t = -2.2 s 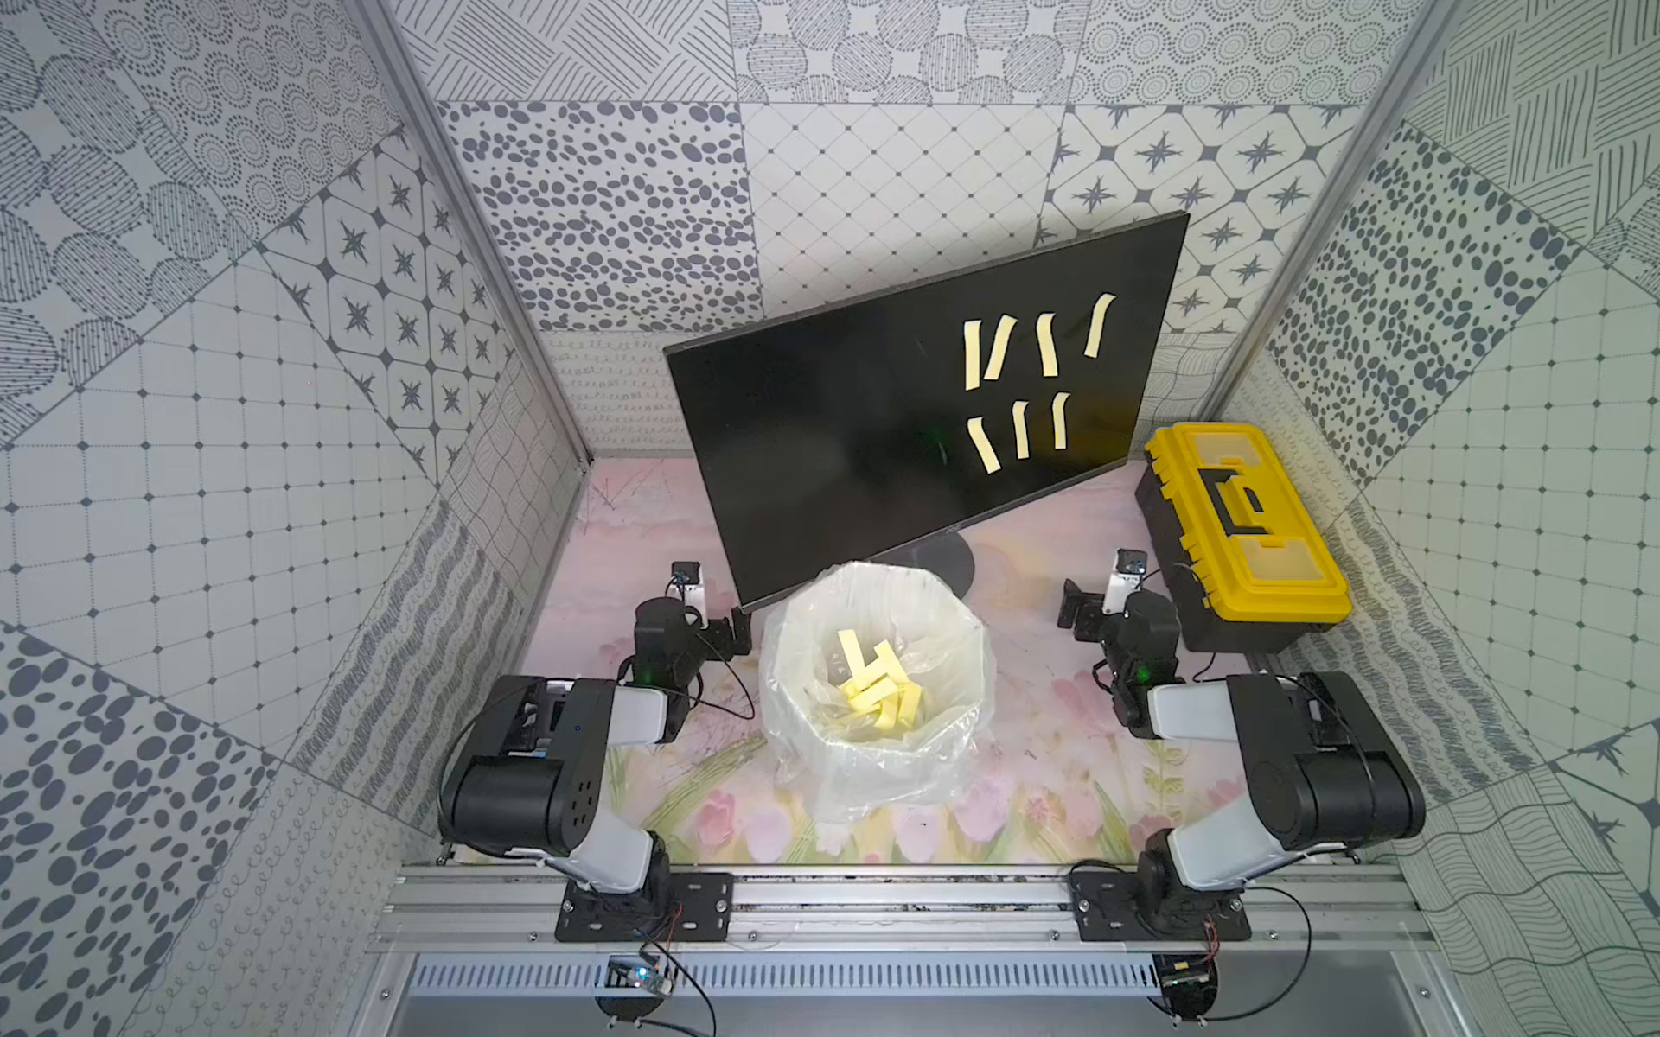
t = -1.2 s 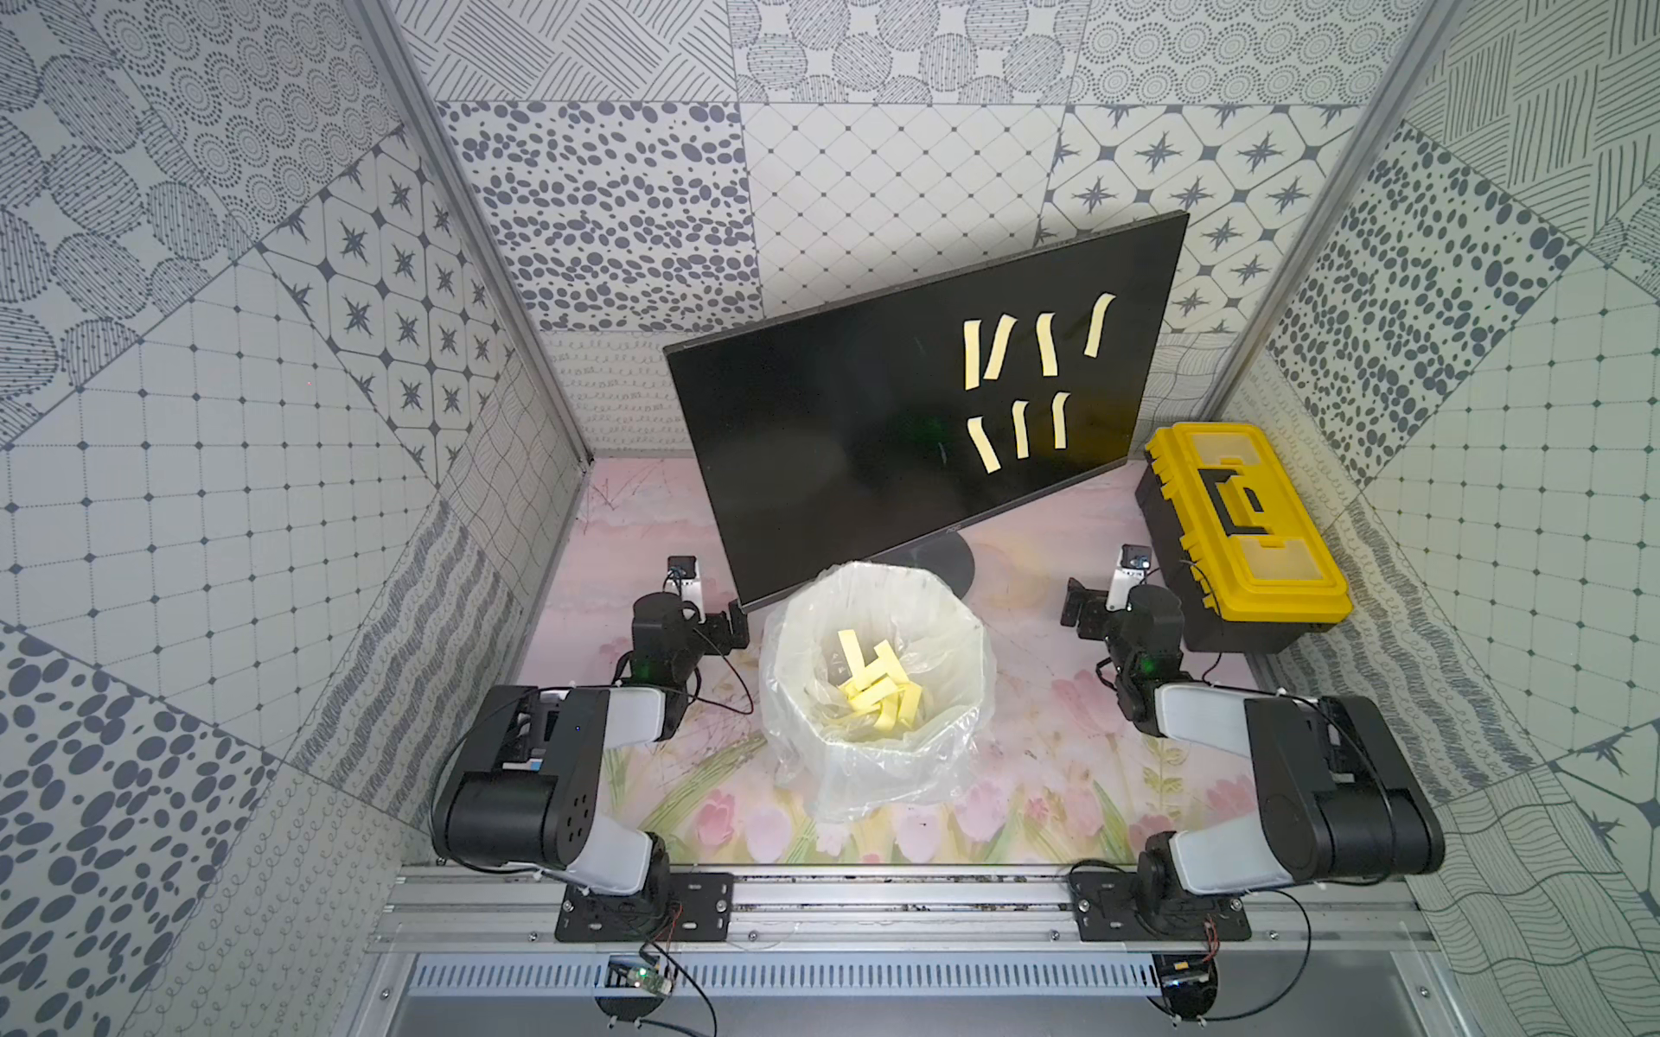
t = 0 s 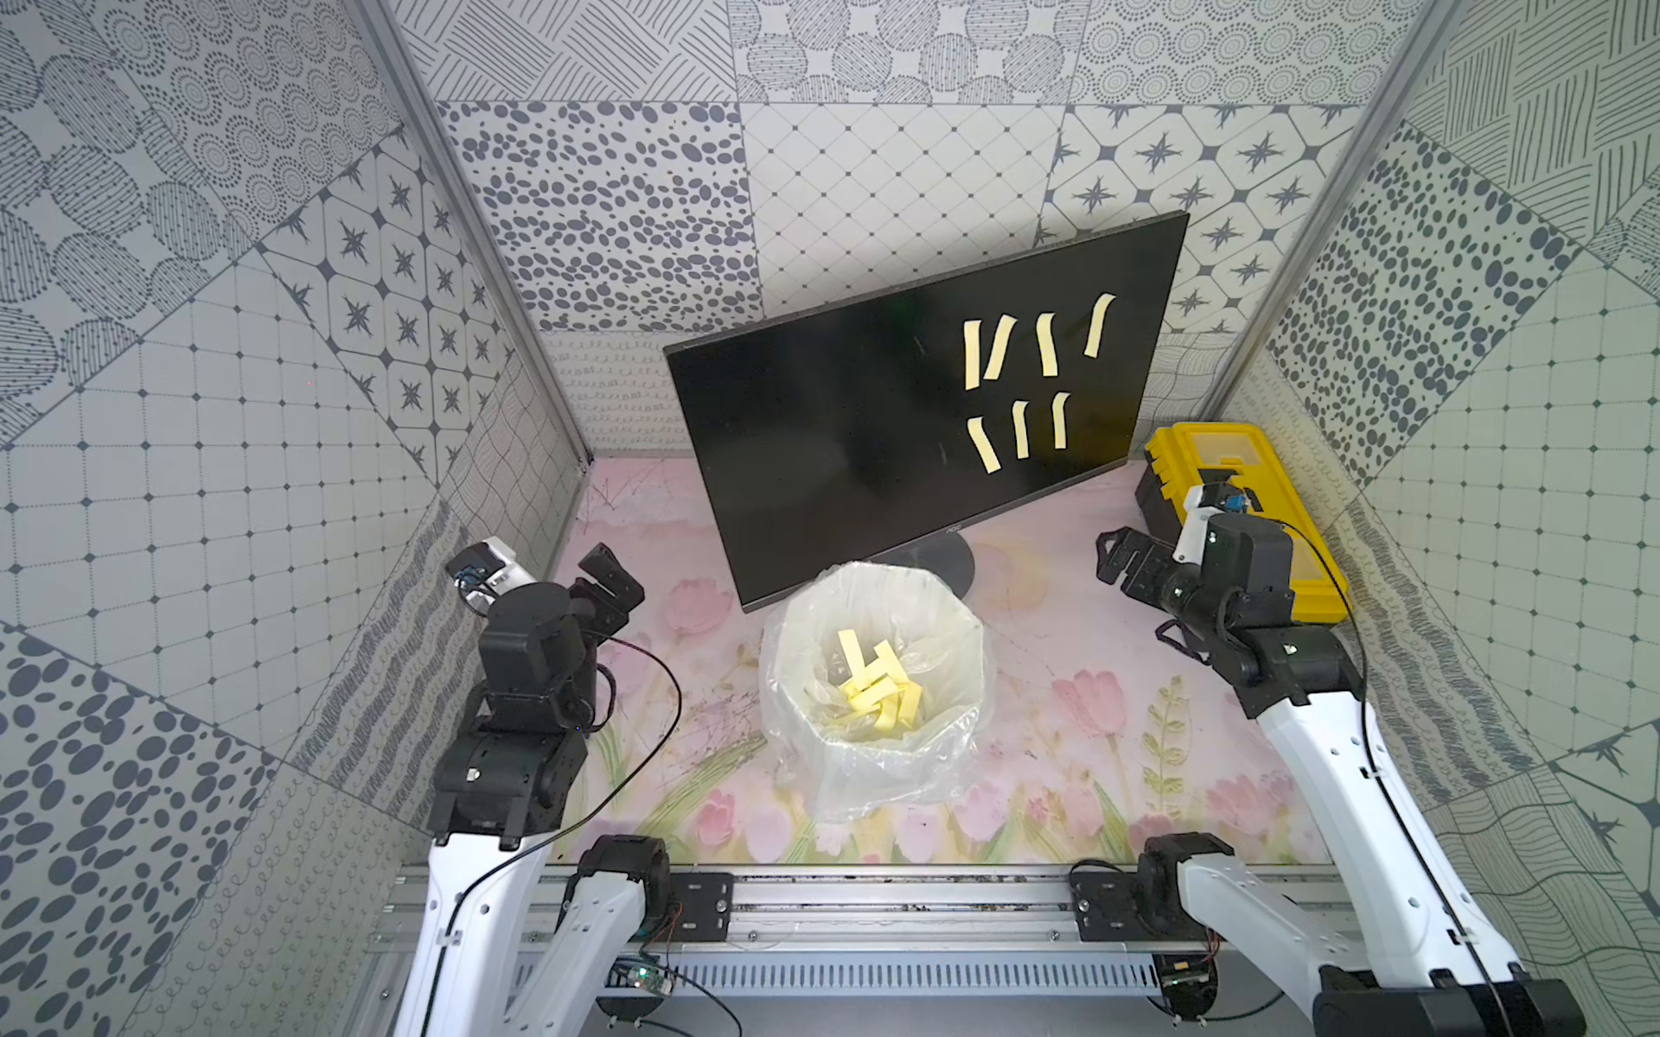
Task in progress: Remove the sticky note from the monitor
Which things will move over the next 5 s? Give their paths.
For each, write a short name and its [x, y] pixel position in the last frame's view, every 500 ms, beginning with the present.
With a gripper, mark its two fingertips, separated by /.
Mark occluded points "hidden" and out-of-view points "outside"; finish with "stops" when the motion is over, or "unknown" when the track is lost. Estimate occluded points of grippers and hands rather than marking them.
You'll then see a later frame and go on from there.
left gripper: [604, 544]/[633, 578] [604, 493]/[622, 495] [761, 573]/[767, 586] [830, 648]/[830, 661] [840, 658]/[840, 669] stops
right gripper: [1105, 534]/[1097, 547] [1115, 487]/[1110, 495] [1044, 486]/[1041, 495] [983, 476]/[980, 487] [974, 448]/[971, 461] [987, 453]/[982, 466] [993, 454]/[987, 470] [993, 449]/[987, 464] [993, 451]/[990, 460] [997, 454]/[994, 462] [995, 473]/[993, 481]

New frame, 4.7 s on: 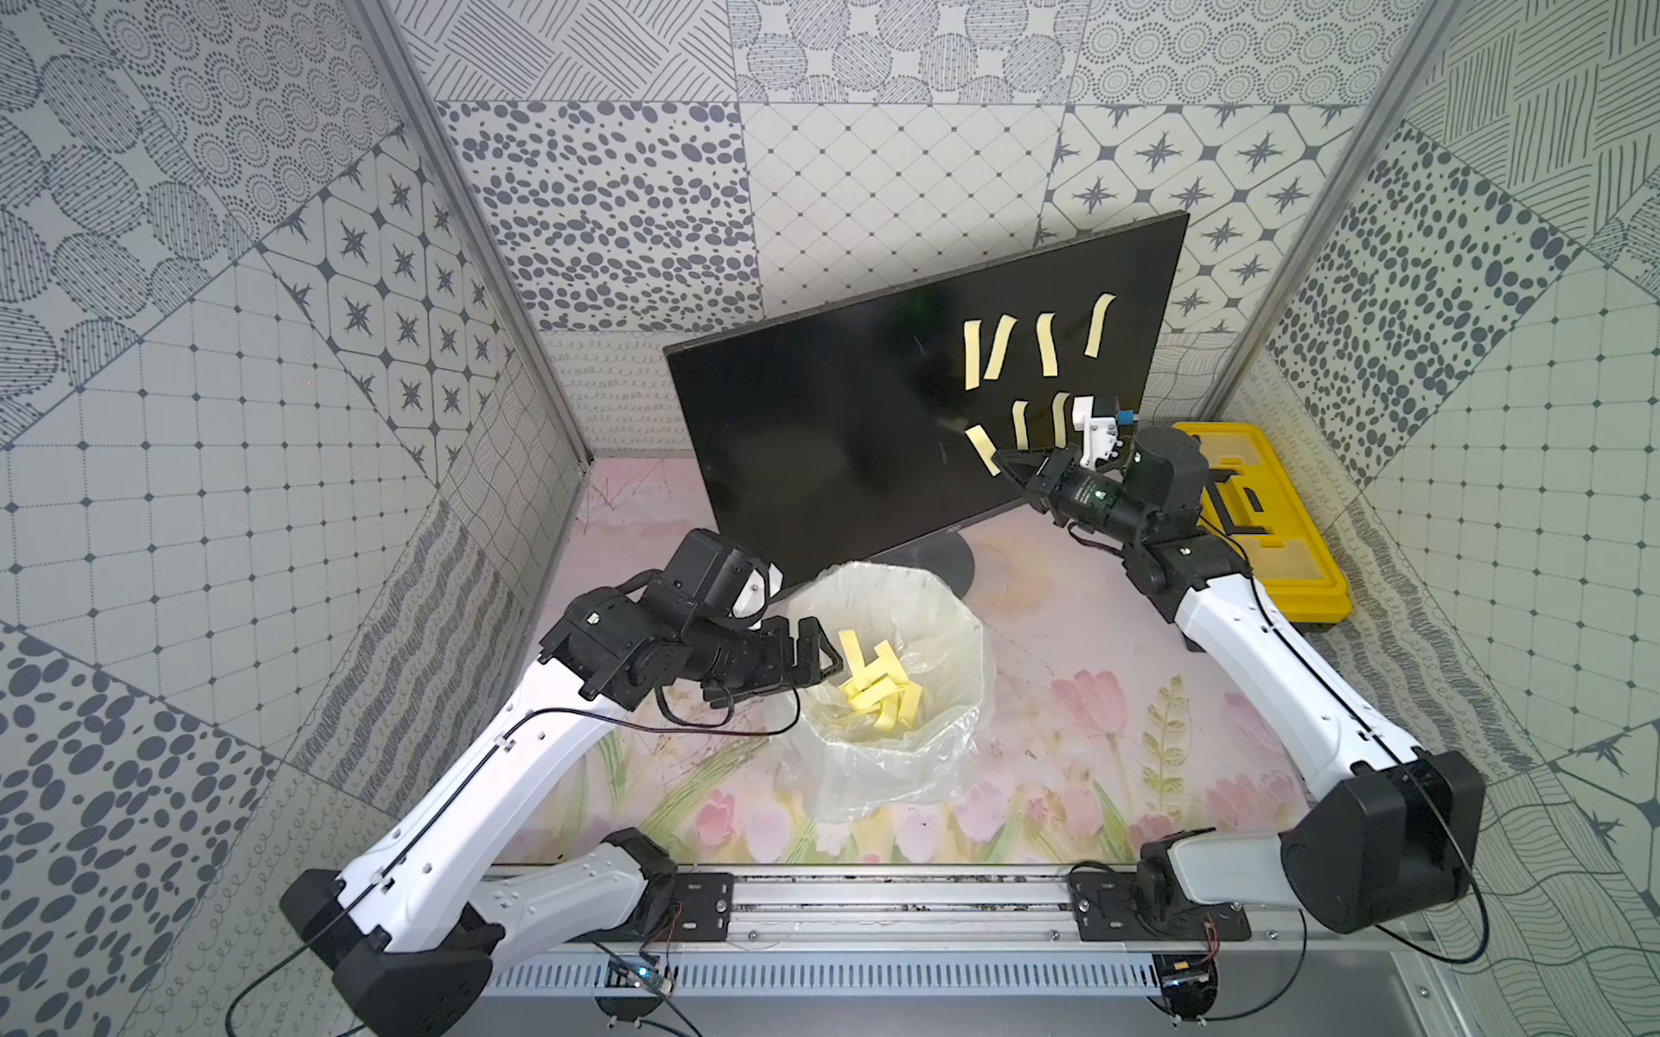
yellow sticky note: [983, 451] [978, 482] [897, 591] [899, 617] [901, 643] [903, 669] stops
right gripper: [999, 456]/[996, 464] [993, 485]/[991, 493] [913, 588]/[910, 596] [947, 546]/[944, 555] [980, 504]/[978, 513] [1014, 461]/[1012, 472] [1033, 446]/[1028, 461] [1031, 439]/[1026, 459] [1025, 432]/[1019, 454] [1025, 429]/[1018, 445] [1018, 441]/[1015, 449]

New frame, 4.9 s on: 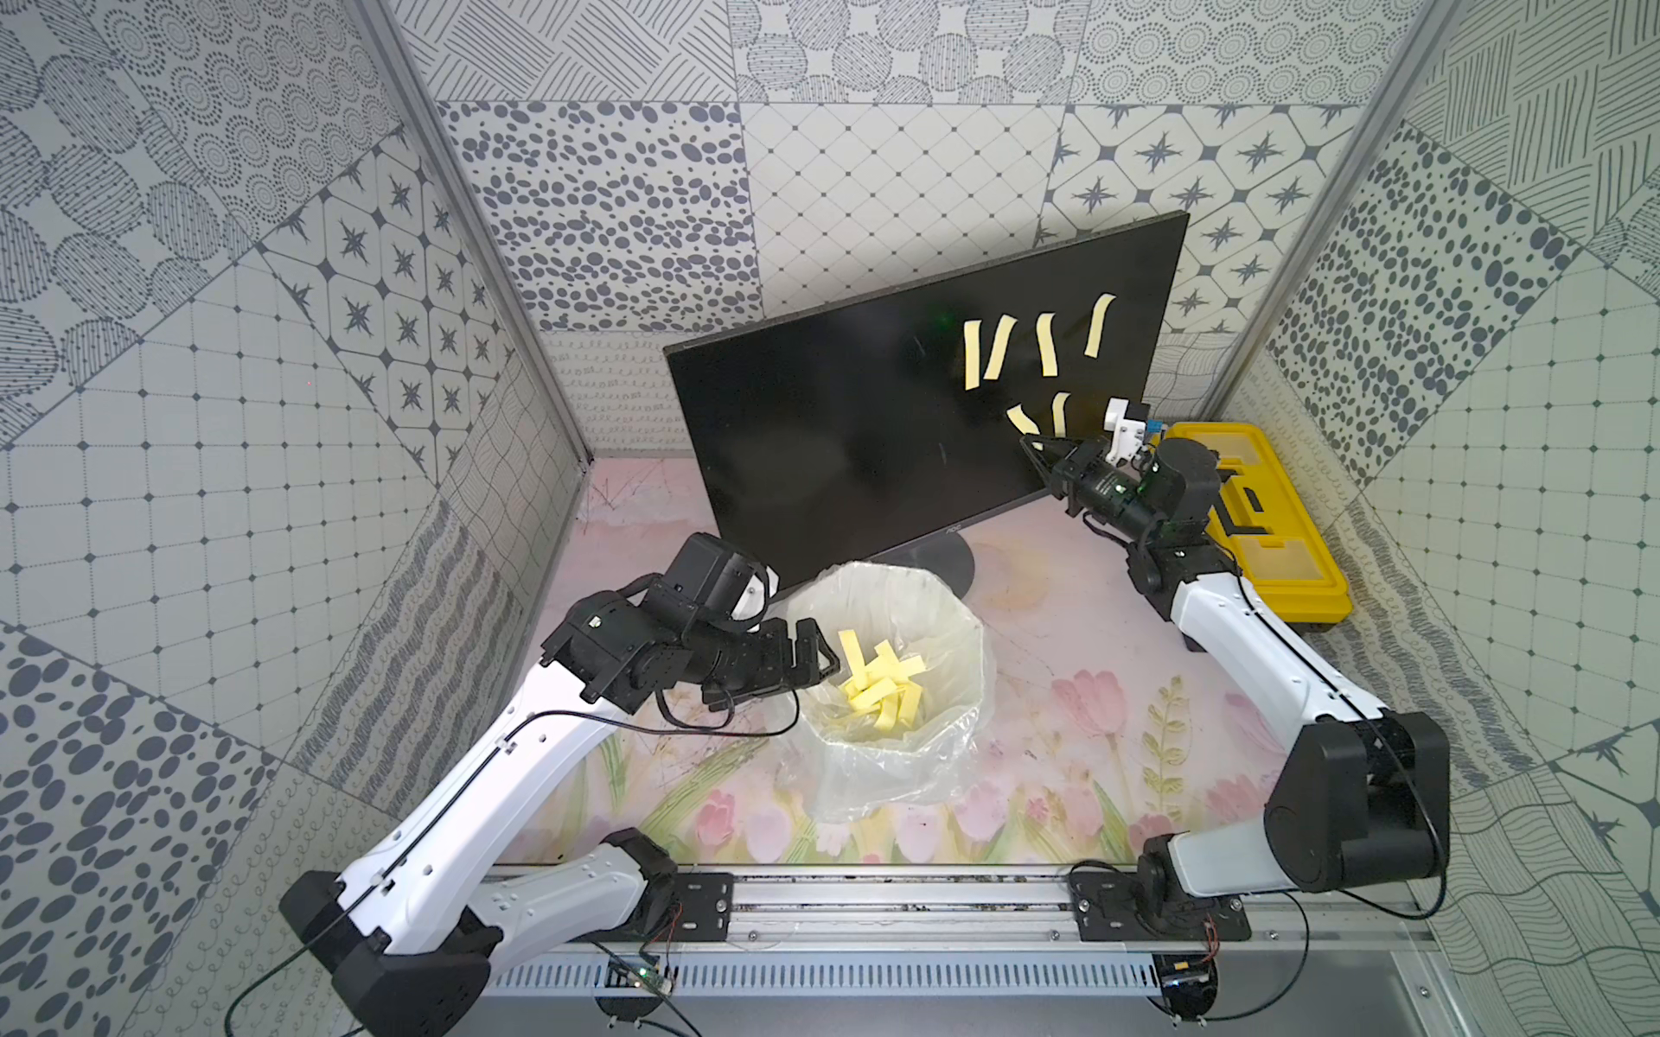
yellow sticky note: [1025, 425] [986, 464] [945, 514] [897, 607] [859, 682] stops
right gripper: [1025, 433]/[1022, 441] [990, 472]/[987, 480] [955, 513]/[952, 521] [917, 564]/[916, 573] [906, 586]/[906, 596] [1002, 493]/[1000, 504] [1060, 450]/[1058, 464] [1069, 443]/[1067, 463] [1066, 434]/[1062, 456] [1066, 422]/[1059, 441] [1067, 419]/[1061, 434]

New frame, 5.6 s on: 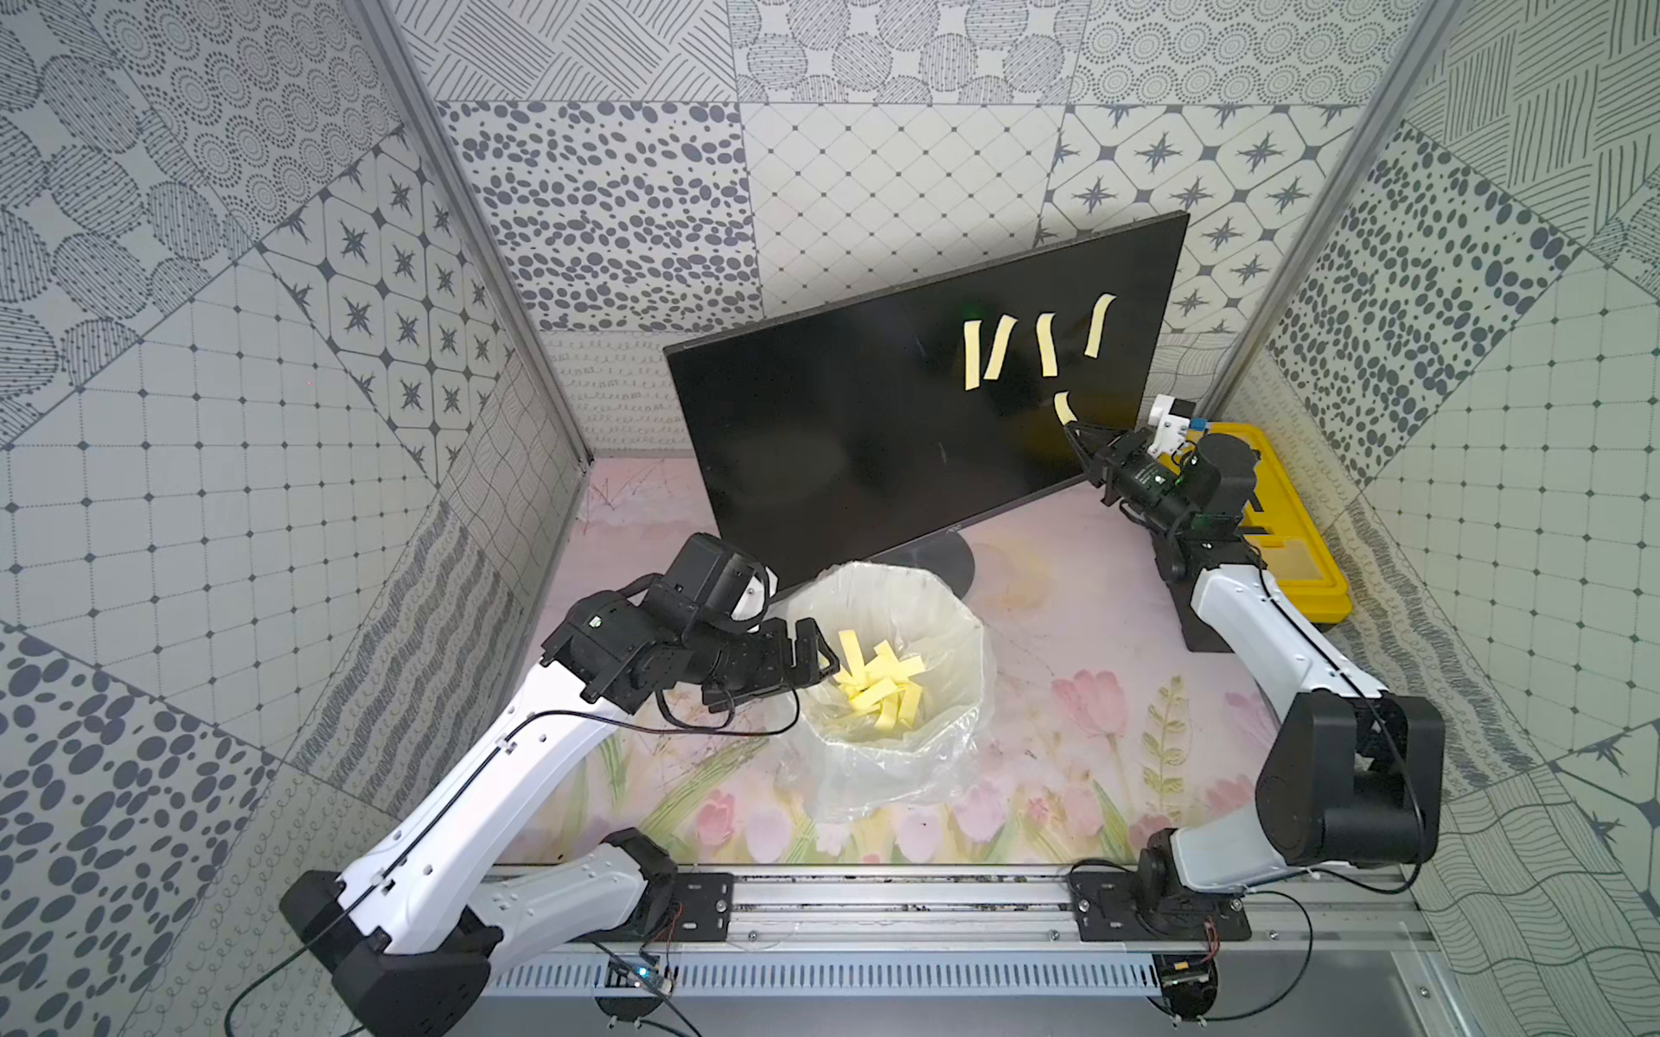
yellow sticky note: [1066, 415] [1031, 446] [914, 562] [852, 693] stops
right gripper: [1069, 423]/[1066, 430] [1036, 456]/[1033, 464] [925, 566]/[923, 573] [888, 596]/[888, 607] [940, 518]/[939, 529] [1064, 407]/[1061, 418] [1094, 366]/[1089, 383] [1102, 329]/[1097, 355] [1100, 324]/[1095, 340] [1100, 328]/[1097, 337] [1104, 354]/[1101, 362]

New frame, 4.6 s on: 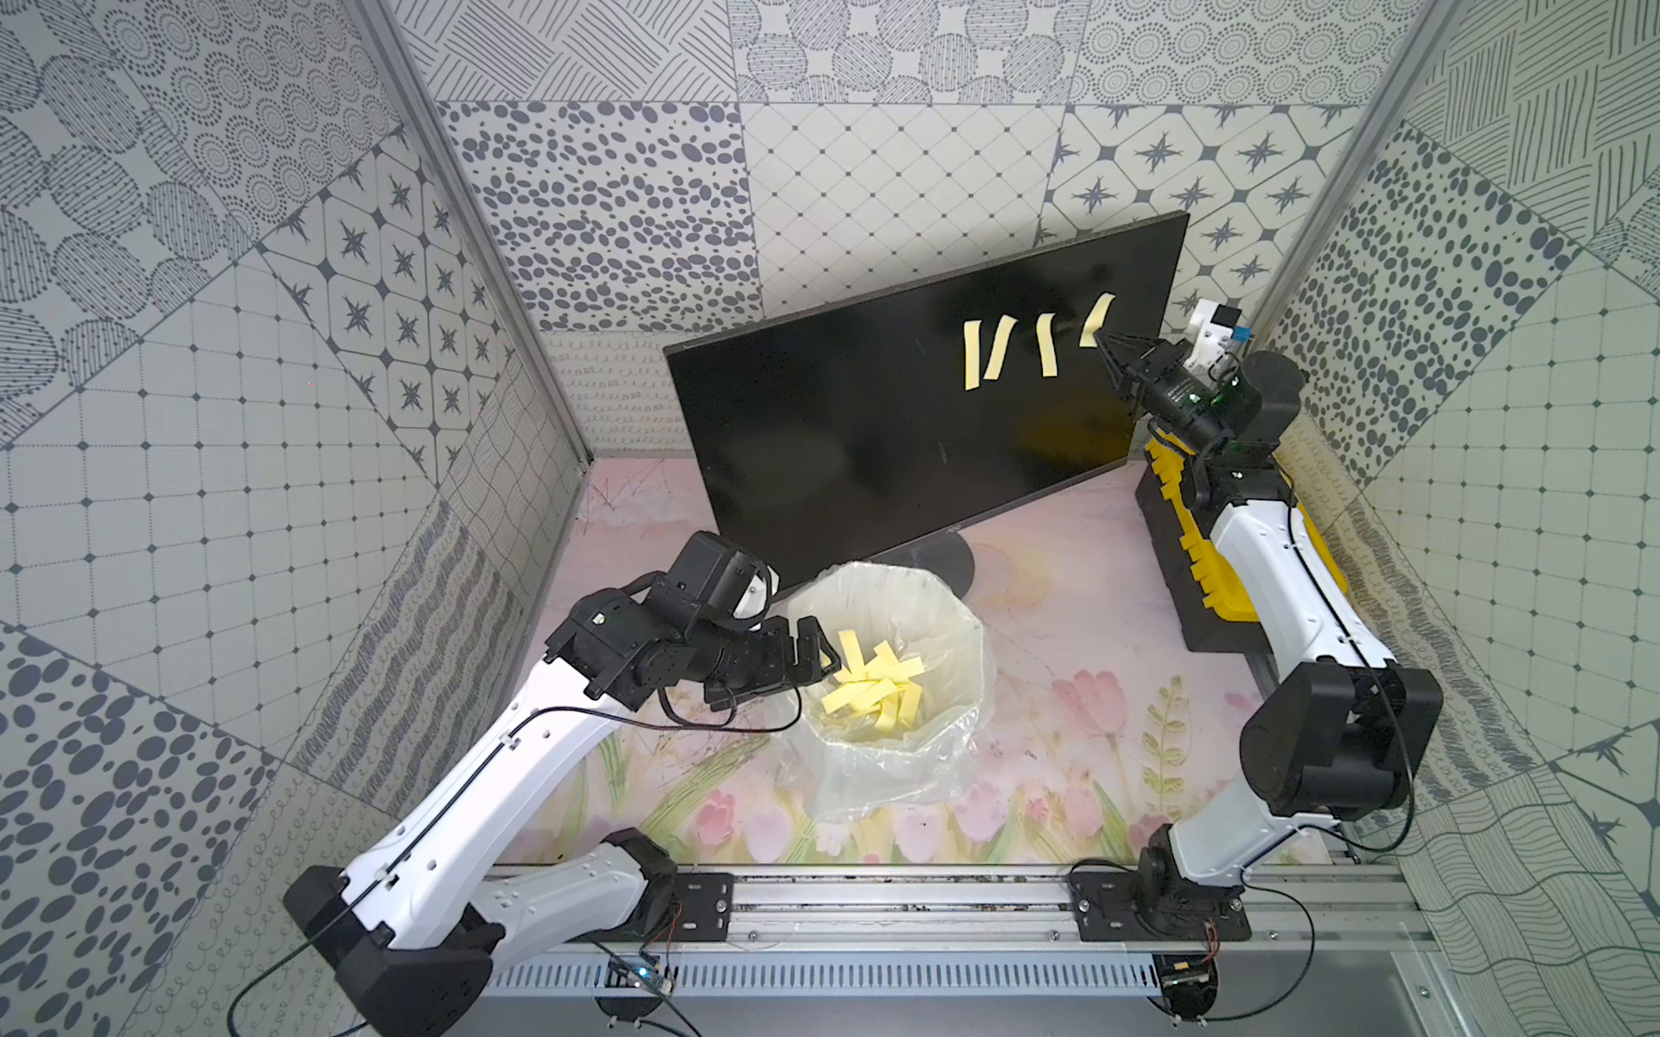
yellow sticky note: [1095, 321] [1100, 347] [954, 467] [879, 622] [882, 666] stops
yellow sticky note: [1045, 345] [1045, 345] [1045, 345] [1045, 345] [1045, 345] [1045, 345] [1045, 345] [1045, 345] [1043, 342] [1045, 358] [980, 436]
right gripper: [1100, 329]/[1097, 337] [1105, 360]/[1102, 368] [967, 477]/[965, 485] [895, 604]/[895, 614] [910, 563]/[910, 573] [1035, 407]/[1030, 417] [1057, 368]/[1051, 387] [1057, 340]/[1051, 365] [1048, 342]/[1045, 353] [1050, 360]/[1048, 368] [988, 441]/[986, 449]

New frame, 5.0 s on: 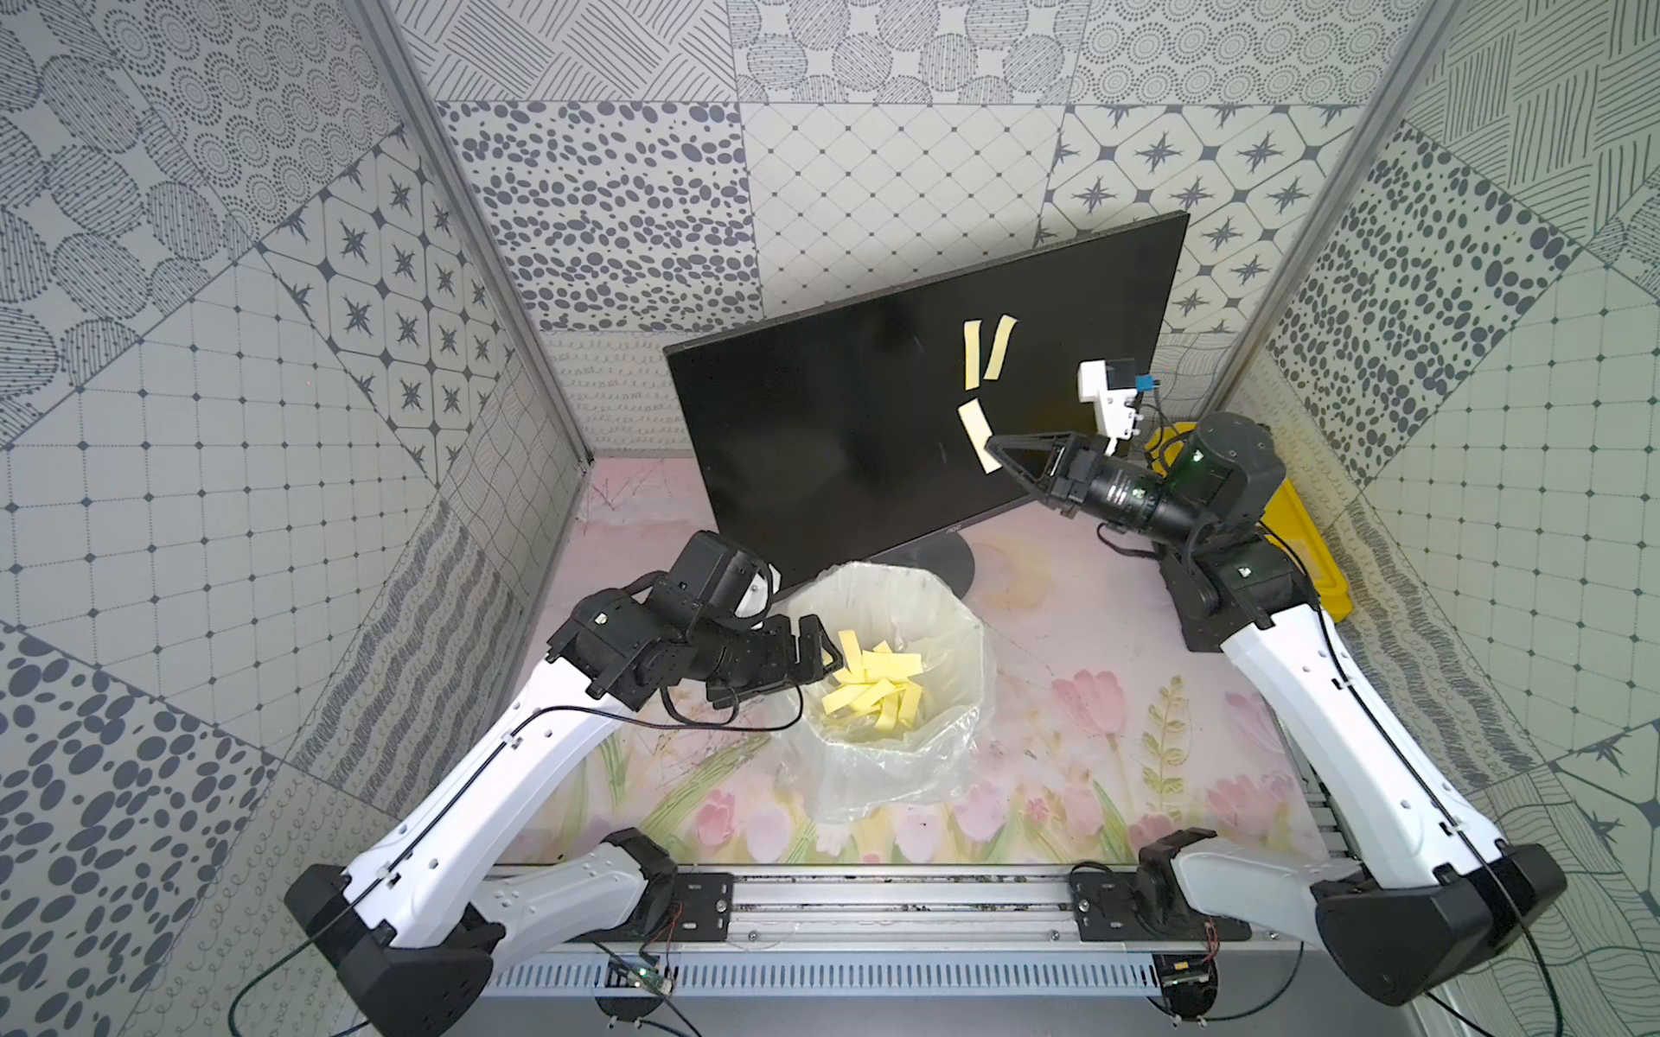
yellow sticky note: [980, 436] [935, 532] [890, 628] [853, 705] stops
yellow sticky note: [973, 355] [973, 355] [973, 355] [973, 355] [973, 355] [973, 355] [973, 355] [978, 350] [966, 384] [921, 472] [890, 596]
right gripper: [988, 441]/[986, 449] [973, 455]/[971, 463] [959, 469]/[956, 478] [975, 441]/[973, 451] [1030, 368]/[1025, 381] [1001, 368]/[996, 386] [978, 355]/[973, 379] [975, 368]/[970, 379] [964, 405]/[960, 414] [926, 498]/[923, 506] [890, 607]/[890, 617]

